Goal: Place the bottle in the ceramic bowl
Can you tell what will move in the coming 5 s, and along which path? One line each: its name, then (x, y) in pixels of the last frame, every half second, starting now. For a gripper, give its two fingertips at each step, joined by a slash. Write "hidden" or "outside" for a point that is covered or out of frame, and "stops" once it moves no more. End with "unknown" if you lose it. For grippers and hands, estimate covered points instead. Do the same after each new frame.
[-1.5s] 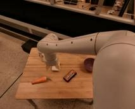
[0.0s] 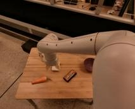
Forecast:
robot's right gripper: (47, 72)/(60, 71) (44, 66)/(57, 63) (46, 62)/(56, 56) (45, 58)/(54, 52) (42, 60)/(49, 52) (44, 56)/(49, 48) (43, 56)/(48, 49) (42, 56)/(46, 49) (41, 57)/(45, 50) (39, 56)/(43, 51) (42, 53)/(42, 52)

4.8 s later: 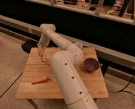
small clear bottle with white label: (42, 53) (44, 52) (47, 49) (51, 49) (56, 51) (61, 51) (65, 51) (72, 51) (77, 51) (82, 51) (86, 53)
robot's right gripper: (41, 54)/(42, 52) (44, 51)/(44, 51) (47, 49)/(47, 48) (51, 49)/(51, 48) (55, 49)/(55, 49) (57, 49)/(58, 49) (63, 48)/(64, 48) (71, 49)/(72, 49) (76, 49)/(76, 49) (80, 49)/(81, 49) (86, 50)/(87, 50)

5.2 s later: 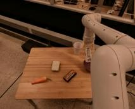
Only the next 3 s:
small clear bottle with white label: (88, 53) (87, 57) hidden hidden hidden hidden hidden
robot's right gripper: (87, 51)/(87, 51) (85, 54)/(86, 54) (86, 56)/(87, 55) (89, 57)/(90, 57) (90, 61)/(90, 61) (86, 62)/(92, 60) (83, 61)/(95, 58)

